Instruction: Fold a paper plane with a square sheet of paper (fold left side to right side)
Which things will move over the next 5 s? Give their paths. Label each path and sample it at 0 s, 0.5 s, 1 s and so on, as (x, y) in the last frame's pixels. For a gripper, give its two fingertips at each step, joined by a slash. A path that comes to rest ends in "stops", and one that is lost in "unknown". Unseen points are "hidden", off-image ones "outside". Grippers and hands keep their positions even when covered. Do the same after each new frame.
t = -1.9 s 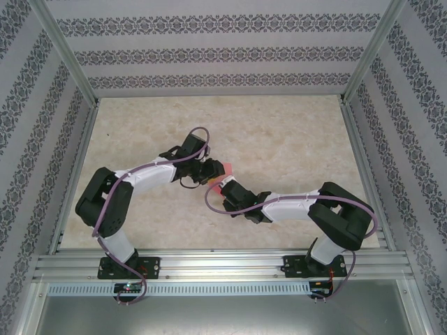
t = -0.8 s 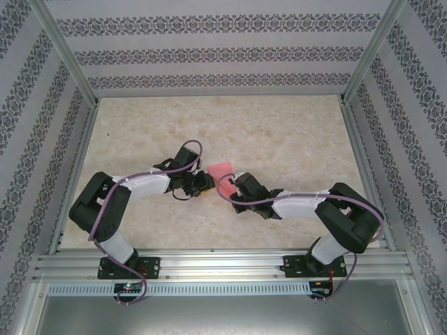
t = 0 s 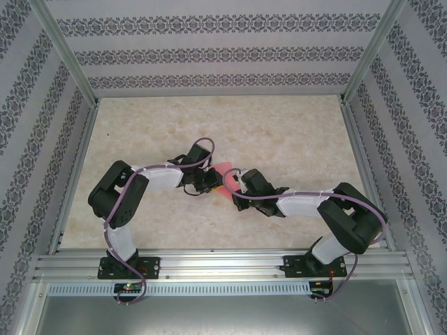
robot's right gripper: (234, 197)/(235, 197) (232, 197)/(237, 195) (229, 189)/(235, 187) (227, 195)/(233, 193) (229, 194)/(230, 193) (230, 193)/(231, 193) (228, 191)/(232, 190) (228, 191)/(234, 190) (230, 194)/(232, 194) stops

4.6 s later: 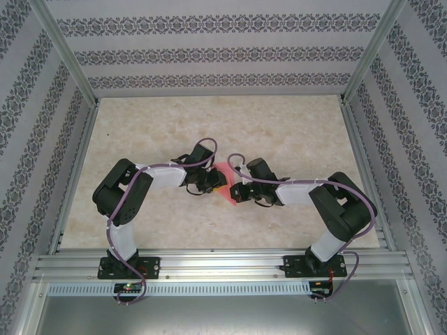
robot's right gripper: (230, 193)/(230, 193) (230, 193)/(230, 193) (229, 192)/(232, 192) (233, 187)/(237, 187) (233, 171)/(237, 172) (230, 173)/(234, 174) (230, 175)/(231, 175) (232, 176)/(232, 176) stops

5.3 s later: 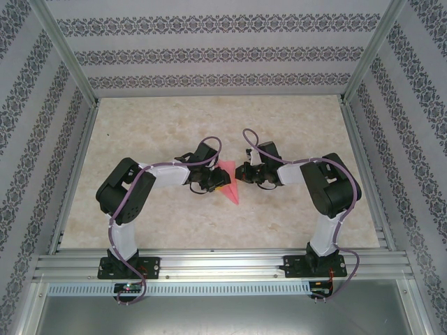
robot's left gripper: (222, 187)/(228, 184) (222, 187)/(228, 184) (222, 187)/(228, 184) (221, 186)/(228, 182) (229, 177)/(233, 175) (227, 180)/(230, 179) stops
robot's right gripper: (234, 176)/(234, 176) (234, 176)/(234, 176) (234, 177)/(234, 177) (234, 177)/(234, 177) (234, 177)/(234, 177) (234, 177)/(234, 177) (233, 173)/(236, 175) (231, 188)/(234, 189) (229, 195)/(232, 196) stops

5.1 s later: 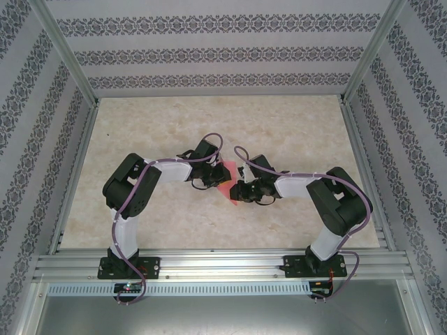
robot's left gripper: (226, 182)/(229, 180) (227, 183)/(230, 181) (227, 183)/(230, 182) (227, 183)/(230, 182) (227, 183)/(229, 181) (222, 174)/(225, 173) (230, 182)/(232, 181) (231, 182)/(232, 181) (228, 176)/(229, 175) (223, 163)/(224, 163) (209, 148)/(212, 146)
robot's right gripper: (229, 198)/(232, 199) (231, 203)/(233, 204) (238, 212)/(240, 212) (232, 200)/(234, 200) stops

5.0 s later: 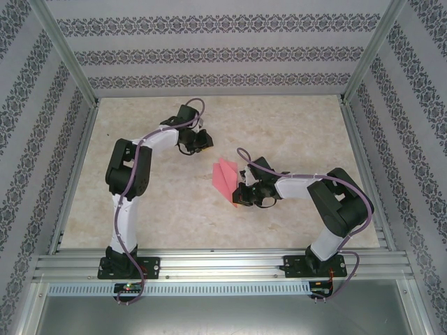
robot's left gripper: (209, 148)/(211, 146) (223, 167)/(225, 166) (226, 172)/(229, 171) stops
robot's right gripper: (232, 203)/(233, 203) (232, 203)/(233, 203) (232, 203)/(233, 203) (236, 202)/(237, 202) (234, 187)/(235, 188) (225, 190)/(227, 191) (226, 190)/(227, 190) (227, 192)/(228, 193) (233, 200)/(234, 201) (226, 186)/(227, 187) (226, 187)/(227, 188)

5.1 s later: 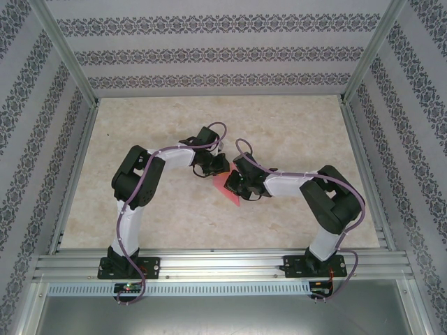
pink paper sheet: (226, 181) (226, 181) (226, 181) (227, 181) (227, 181) (227, 180) (226, 180) (226, 180) (227, 180) (228, 166) (229, 140)
robot's left gripper: (225, 172)/(227, 171) (225, 172)/(227, 171) (225, 172)/(227, 171) (225, 172)/(227, 171) (225, 172)/(227, 171) (225, 170)/(230, 168) (207, 162)/(217, 157) (213, 174)/(222, 167) (219, 174)/(228, 168) (229, 171)/(231, 170) (230, 137)/(230, 137)
robot's right gripper: (226, 187)/(227, 188) (225, 185)/(226, 186) (226, 184)/(227, 184) (228, 189)/(229, 190) (236, 203)/(237, 204) (249, 202)/(253, 204) (240, 179)/(250, 181) (234, 175)/(243, 176) (236, 176)/(241, 177) (241, 173)/(248, 174) (248, 153)/(257, 159)

